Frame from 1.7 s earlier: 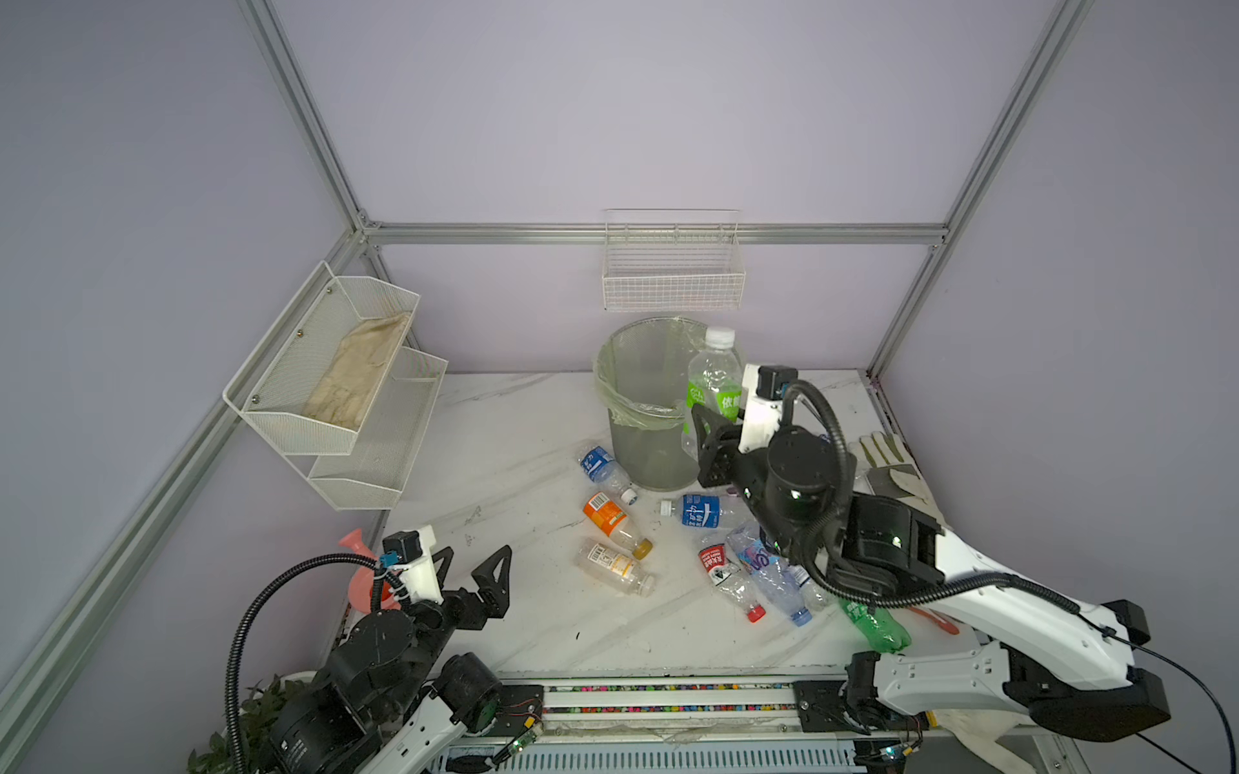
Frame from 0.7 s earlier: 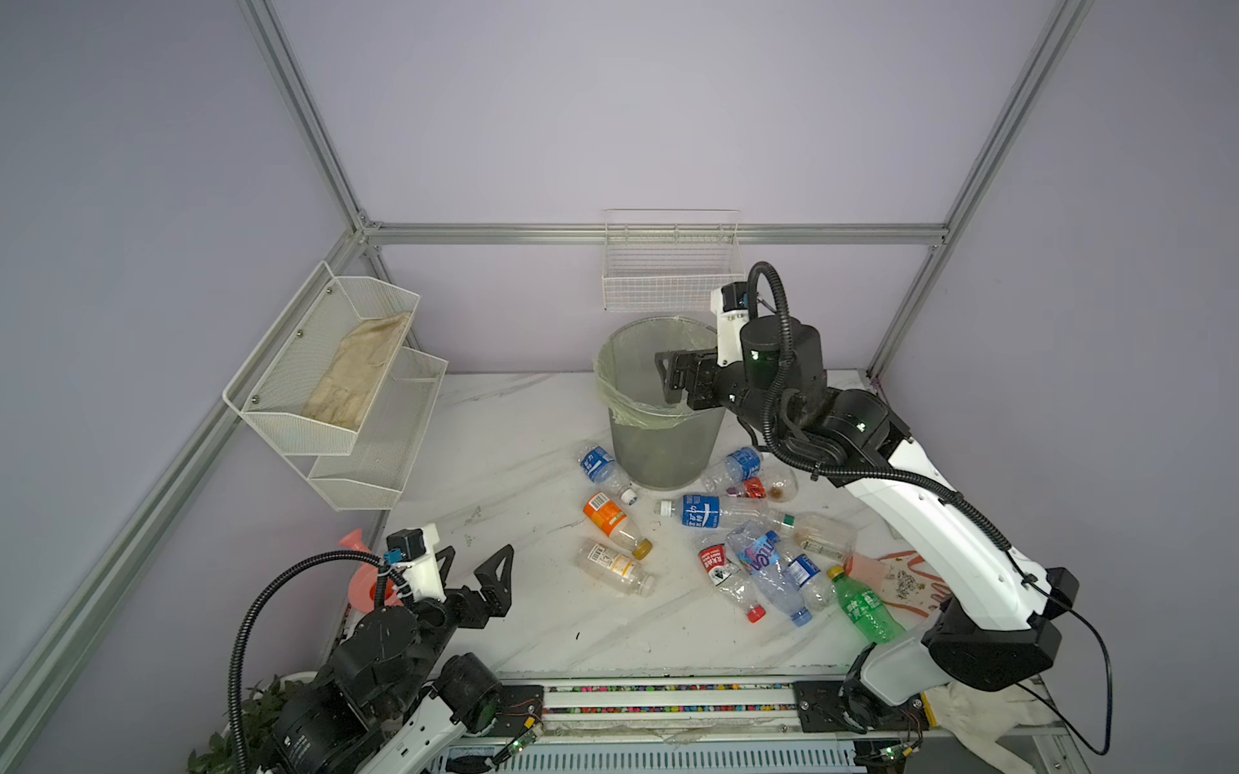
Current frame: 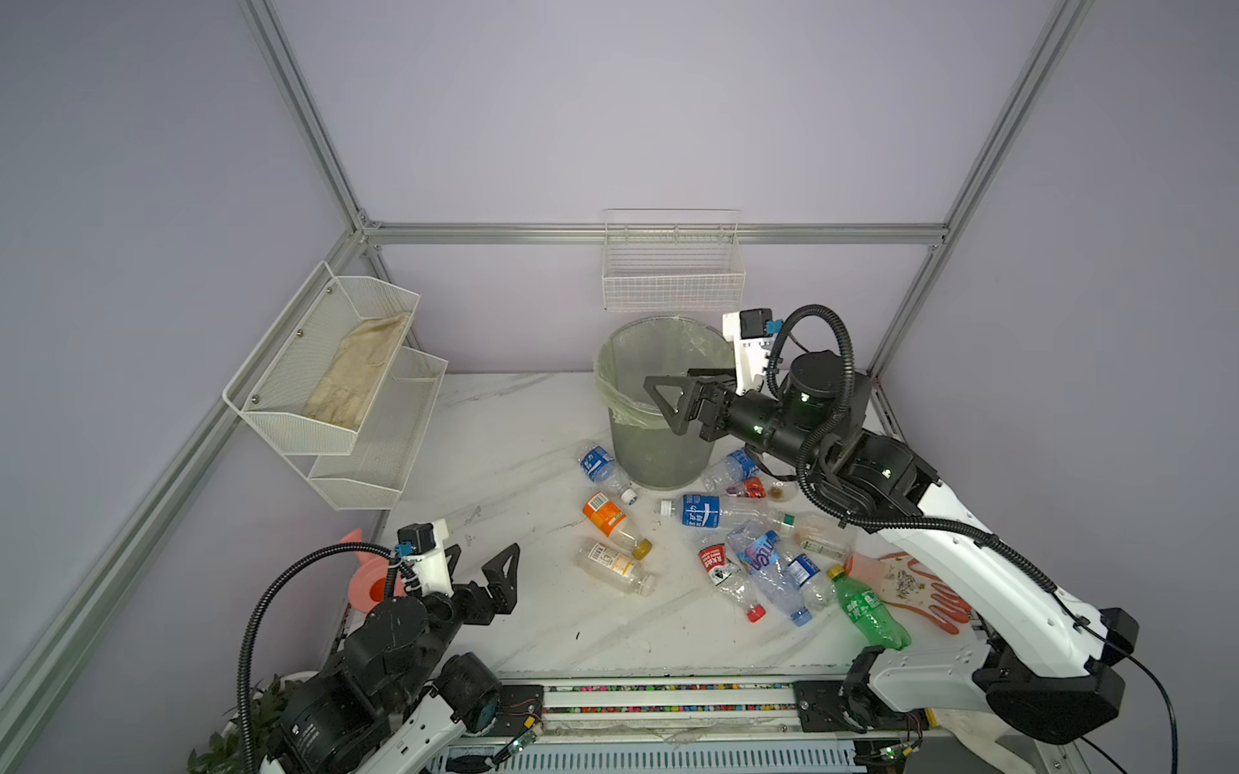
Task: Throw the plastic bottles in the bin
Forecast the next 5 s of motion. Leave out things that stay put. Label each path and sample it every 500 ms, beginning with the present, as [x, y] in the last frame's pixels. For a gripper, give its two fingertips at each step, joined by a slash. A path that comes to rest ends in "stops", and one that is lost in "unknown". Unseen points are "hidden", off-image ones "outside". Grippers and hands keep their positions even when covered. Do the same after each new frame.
robot's left gripper: [463, 547]/[519, 547] [550, 537]/[599, 552] [632, 524]/[673, 564] [679, 506]/[711, 548] [711, 510]/[732, 548] [718, 511]/[730, 541] [719, 507]/[728, 537] [719, 498]/[727, 528] [723, 493]/[731, 526] [716, 506]/[723, 540] [717, 507]/[723, 534]
robot's right gripper: [647, 383]/[687, 374] [693, 416]/[734, 415] [750, 428]/[794, 434] [779, 443]/[823, 451] [782, 448]/[826, 455] [784, 448]/[828, 455] [783, 448]/[827, 456] [784, 453]/[829, 460] stops

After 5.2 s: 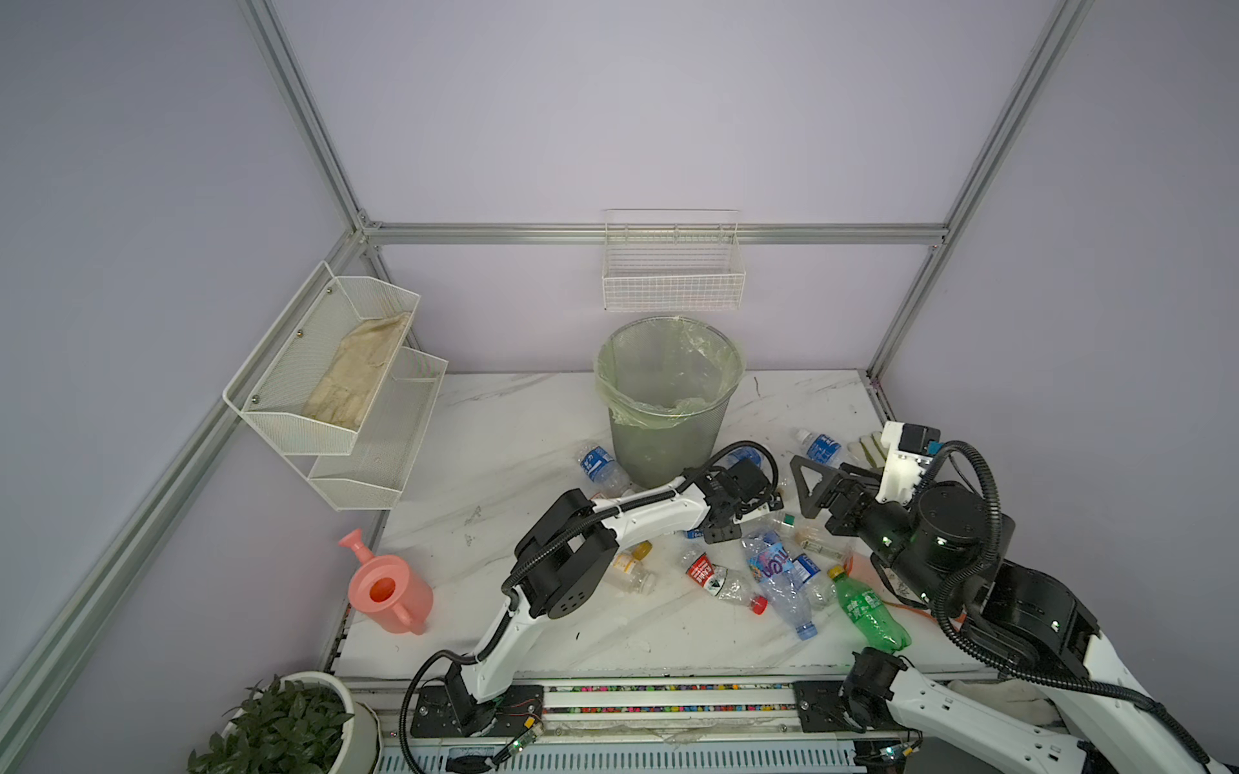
blue-label bottle with white cap: [718, 521] [740, 474] [732, 416] [624, 369] [587, 372] [625, 362] [672, 348] [658, 393] stops
robot's left gripper: [718, 503]/[724, 528] [734, 458]/[744, 484] [720, 400]/[740, 429] [604, 357]/[637, 381] [579, 355]/[613, 375] [631, 352]/[661, 370] [657, 303]/[711, 326] [623, 271]/[689, 295] [599, 308]/[664, 331] [560, 371]/[621, 397] [546, 443]/[600, 464]
robot's right gripper: [791, 459]/[837, 466] [808, 456]/[852, 466] [806, 469]/[847, 481] [773, 499]/[812, 511] [770, 500]/[808, 512] [771, 501]/[808, 513] [775, 498]/[812, 510] [775, 496]/[811, 507] [747, 507]/[792, 513] [727, 526]/[776, 527] [719, 540]/[767, 539]

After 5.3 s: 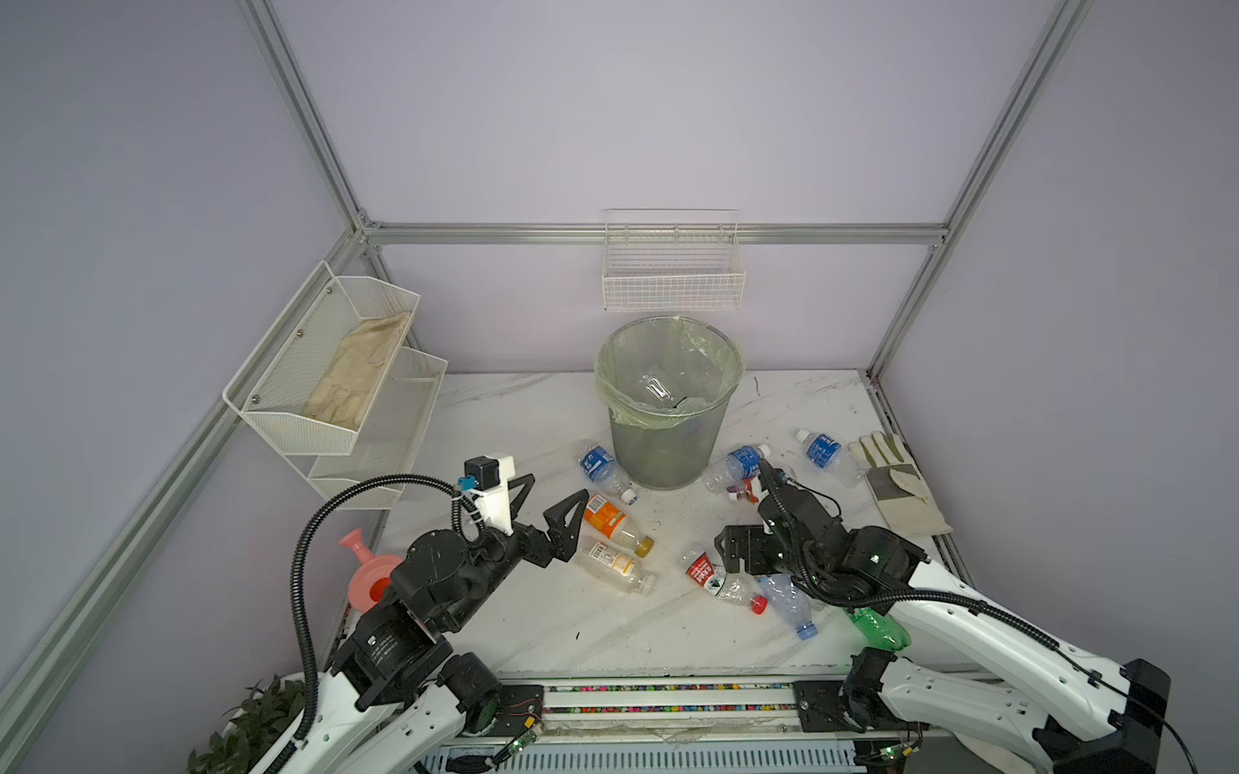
red-label bottle with red cap: [722, 580] [722, 580] [722, 580] [722, 580] [722, 580] [722, 582] [721, 588] [715, 588] [708, 573] [706, 550] [724, 495]
robot's left gripper: [536, 478]/[587, 493] [532, 506]/[579, 512] [529, 516]/[575, 519] [523, 523]/[569, 526] [517, 531]/[562, 534] [514, 540]/[559, 542] [509, 545]/[552, 547] stops
robot's right gripper: [716, 543]/[765, 540] [713, 542]/[762, 537] [705, 543]/[754, 537] [697, 544]/[746, 538] [695, 545]/[744, 539] [691, 562]/[739, 554] [684, 584]/[731, 573] [685, 587]/[724, 578] [688, 571]/[708, 568] [673, 529]/[692, 526] [695, 470]/[712, 468]

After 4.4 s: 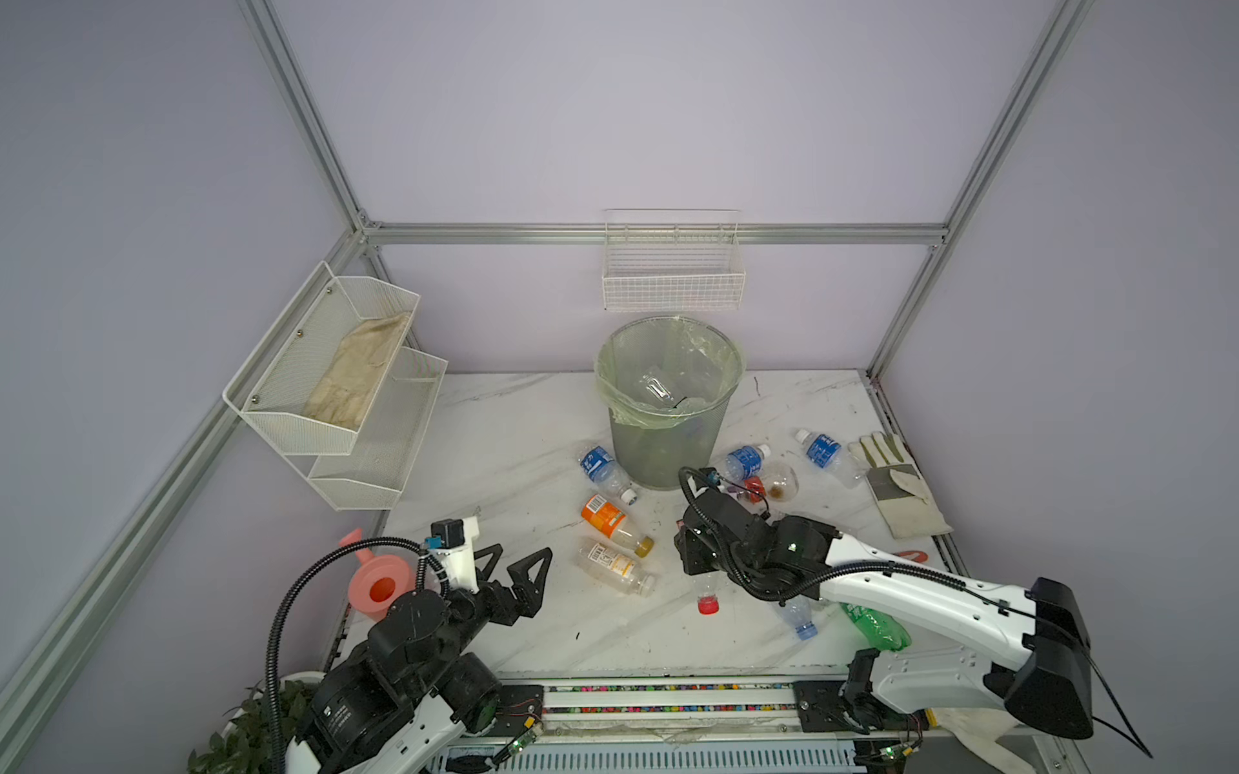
red-label bottle with red cap: [703, 561] [720, 506] [738, 451] [749, 423] [746, 395] [730, 369] [708, 347] [714, 326] [685, 355] [666, 414] [666, 411]
robot's right gripper: [675, 540]/[694, 537] [689, 478]/[707, 476] [712, 436]/[730, 434] [720, 409]/[738, 407] [719, 378]/[738, 377] [703, 350]/[724, 348] [686, 326]/[707, 324] [696, 315]/[718, 314] [641, 292]/[697, 293] [666, 300]/[723, 302] [711, 369]/[766, 371]

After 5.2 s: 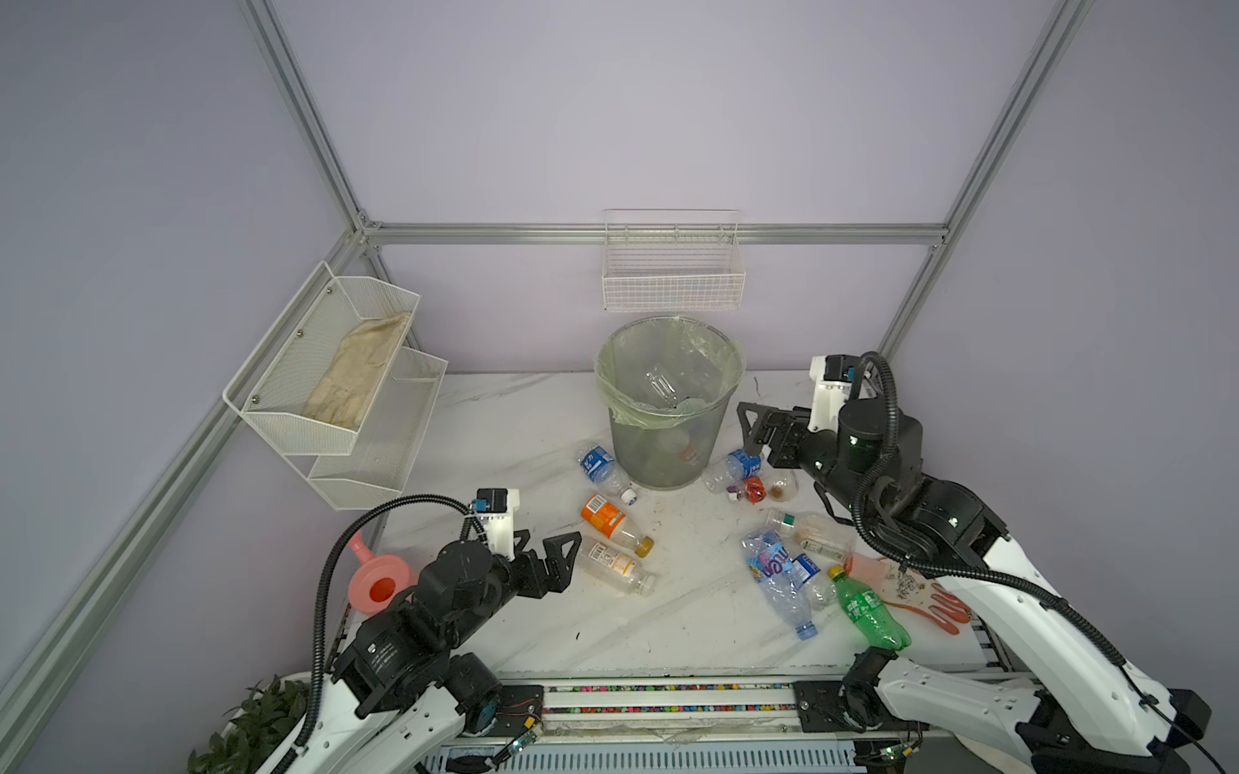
cream-label clear bottle: [614, 567] [614, 567] [614, 567] [617, 565] [614, 567] [614, 567] [612, 567] [607, 566] [587, 553] [588, 466] [620, 399]
robot's left gripper: [532, 532]/[580, 536] [562, 463]/[615, 476] [592, 436]/[644, 448] [599, 422]/[652, 431] [554, 527]/[599, 510] [571, 567]/[611, 541] [586, 572]/[622, 545] [598, 566]/[617, 552] [571, 553]/[590, 538] [564, 461]/[588, 451] [598, 385]/[628, 383]
robot's right gripper: [740, 408]/[792, 412] [749, 483]/[795, 492] [749, 505]/[794, 519] [744, 522]/[788, 536] [739, 527]/[783, 540] [746, 515]/[789, 536] [748, 515]/[791, 537] [752, 514]/[794, 537] [754, 515]/[795, 538] [750, 522]/[793, 544] [744, 528]/[786, 549]

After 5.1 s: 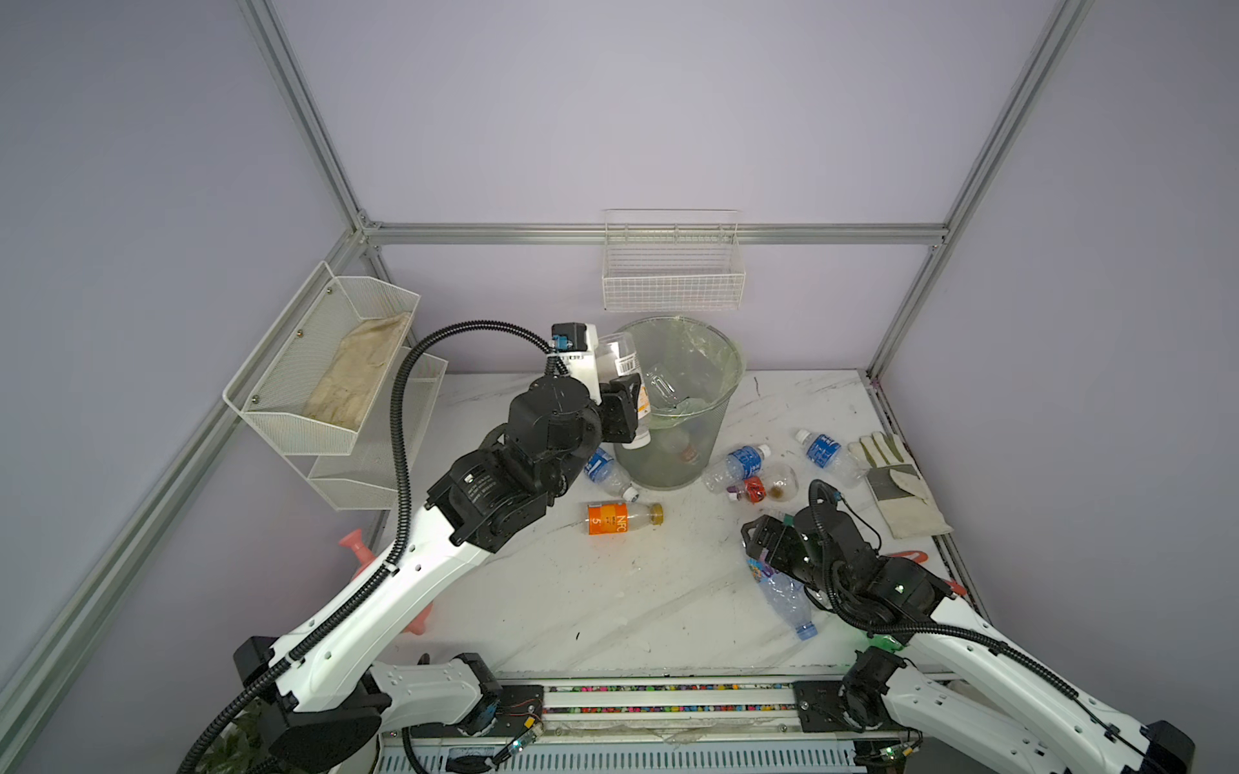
cream-label clear bottle: [625, 391] [662, 370] [683, 362] [687, 360] [672, 385] stops
large clear bottle with blue cap: [778, 582] [778, 582] [778, 582] [778, 582] [778, 582] [778, 582] [778, 582] [778, 582] [776, 586] [763, 596] [754, 598]
robot's left gripper: [607, 378]/[637, 378] [640, 343]/[671, 351] [664, 347]/[692, 357] [672, 334]/[699, 343] [654, 314]/[710, 330] [614, 283]/[684, 300] [573, 345]/[641, 359] [547, 398]/[610, 407] [529, 442]/[589, 448] [527, 457]/[585, 461] [520, 466]/[577, 469]
robot's right gripper: [744, 528]/[786, 550] [742, 532]/[784, 553] [740, 534]/[782, 554] [739, 533]/[780, 553] [740, 532]/[781, 552] [748, 530]/[791, 553] [751, 525]/[794, 548] [746, 527]/[792, 548] [742, 541]/[788, 558] [722, 561]/[759, 569] [721, 561]/[742, 565]

